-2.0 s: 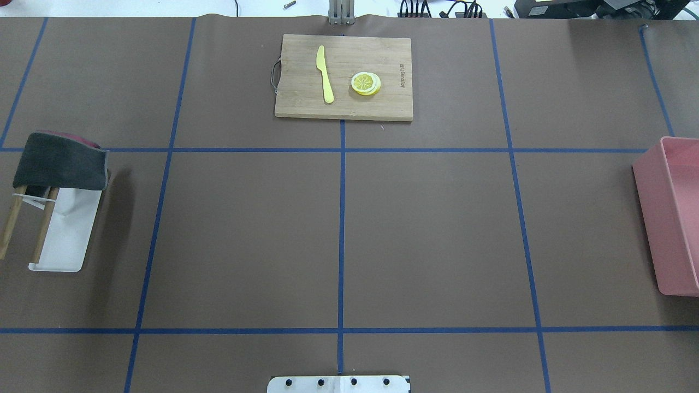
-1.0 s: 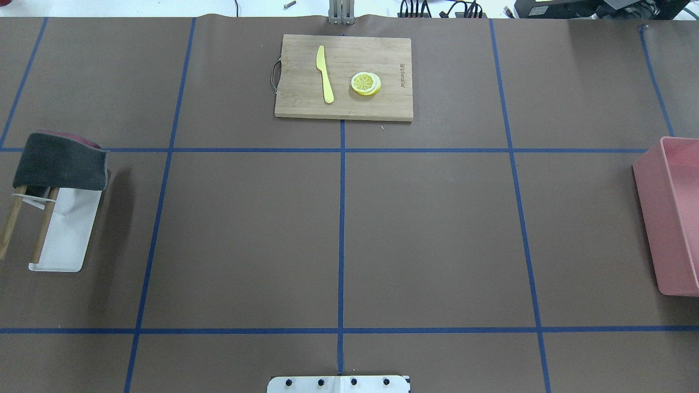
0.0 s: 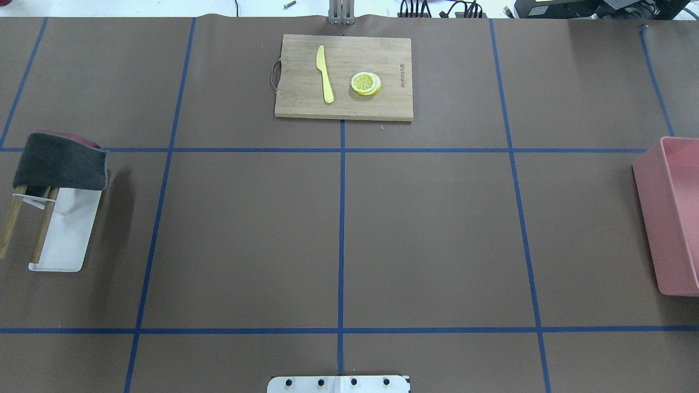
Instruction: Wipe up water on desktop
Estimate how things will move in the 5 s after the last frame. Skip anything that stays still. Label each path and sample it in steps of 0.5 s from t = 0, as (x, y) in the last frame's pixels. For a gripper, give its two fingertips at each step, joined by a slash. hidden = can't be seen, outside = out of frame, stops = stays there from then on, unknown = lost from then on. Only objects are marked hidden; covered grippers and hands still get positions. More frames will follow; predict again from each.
dark gray cloth: (61, 162) (61, 162) (61, 162) (61, 162) (61, 162) (61, 162) (61, 163) (60, 163) (55, 161) (46, 145) (40, 104)
robot's left gripper: outside outside outside outside/(13, 128) outside/(32, 142) (17, 154)/(45, 149) (26, 158)/(37, 156) (28, 159)/(33, 158) (24, 155)/(27, 155) (11, 143)/(13, 143) (6, 91)/(8, 90)

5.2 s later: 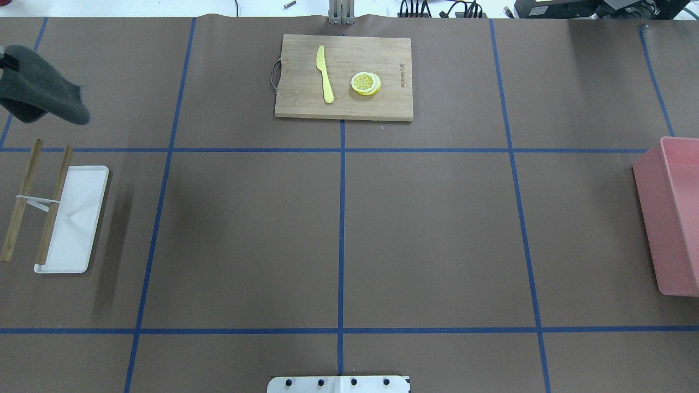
dark gray cloth: (38, 88) (129, 90) (218, 92) (282, 106) (334, 116) (349, 136) (365, 156) stops
robot's left gripper: (15, 68)/(17, 67) (104, 37)/(106, 35) (201, 63)/(203, 61) (275, 76)/(277, 74) (326, 93)/(327, 91) (352, 115)/(354, 114) (364, 131)/(365, 130) (363, 132)/(365, 131) (359, 125)/(360, 123) (353, 120)/(354, 119) (356, 126)/(358, 125)
robot's right gripper: outside (657, 97)/(692, 86) (537, 105)/(566, 85) (400, 150)/(432, 123) (364, 173)/(396, 143) (362, 173)/(395, 143) (362, 172)/(394, 143) (361, 174)/(392, 146) (365, 173)/(388, 152) stops

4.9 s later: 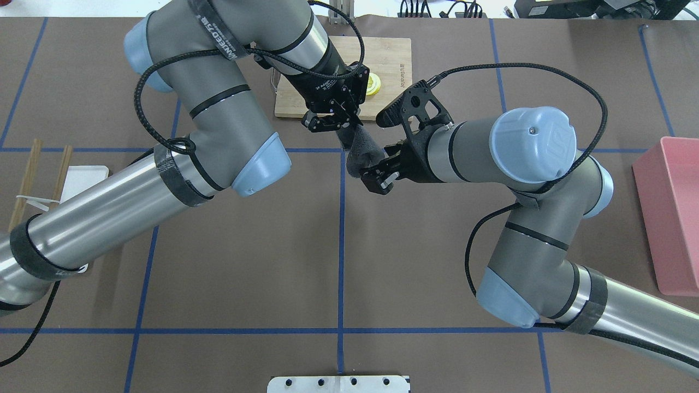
dark gray cloth: (362, 153) (363, 155) (365, 156) (364, 159) (367, 160) (390, 164) (438, 155) (496, 148) (538, 159) (520, 197) (497, 233)
robot's left gripper: (355, 125)/(357, 123) (361, 130)/(362, 128) (360, 131)/(362, 130) (359, 131)/(360, 130) (355, 124)/(358, 121) (287, 113)/(324, 79) (203, 88)/(244, 66) (133, 70)/(181, 62) (67, 83)/(117, 75) (51, 83)/(101, 76) (48, 84)/(98, 77)
robot's right gripper: (363, 173)/(386, 152) (363, 173)/(386, 151) (368, 167)/(382, 157) (372, 165)/(374, 164) (373, 166)/(375, 166) (390, 169)/(392, 168) (441, 151)/(442, 151) (502, 145)/(503, 144) (546, 157)/(547, 155) (531, 196)/(532, 195) (492, 236)/(493, 235)

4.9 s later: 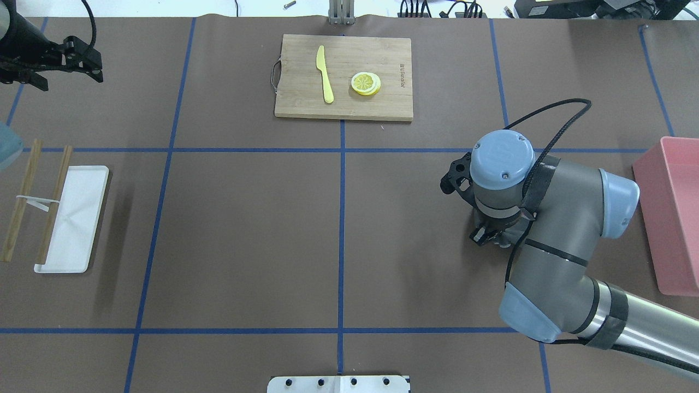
dark gray cloth: (502, 227) (468, 261) (449, 262) (470, 232) (489, 204) (481, 217) (455, 255) (453, 276) (468, 271) (489, 234) (507, 196)
robot's right gripper: (500, 230)/(501, 229) (447, 267)/(449, 266) (427, 269)/(428, 268) (452, 222)/(453, 222) (480, 190)/(481, 190) (468, 205)/(469, 204) (437, 251)/(438, 251) (435, 282)/(436, 282) (448, 268)/(449, 268) (472, 231)/(473, 231) (495, 192)/(497, 192)

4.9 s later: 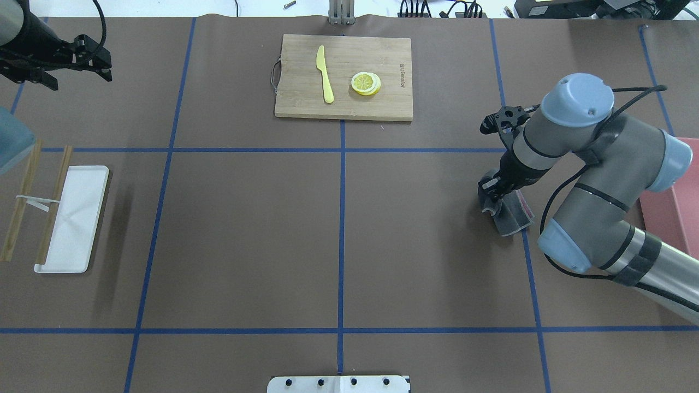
dark gray cloth: (505, 203) (522, 161) (545, 122) (619, 120) (667, 145) (696, 172) (689, 206) stops
robot's left gripper: (57, 84)/(107, 76) (56, 86)/(106, 78) (35, 79)/(87, 73) outside outside outside outside outside outside outside outside
robot's right gripper: (492, 199)/(494, 198) (501, 161)/(503, 160) (557, 117)/(558, 117) (645, 106)/(646, 106) outside outside outside outside outside outside outside

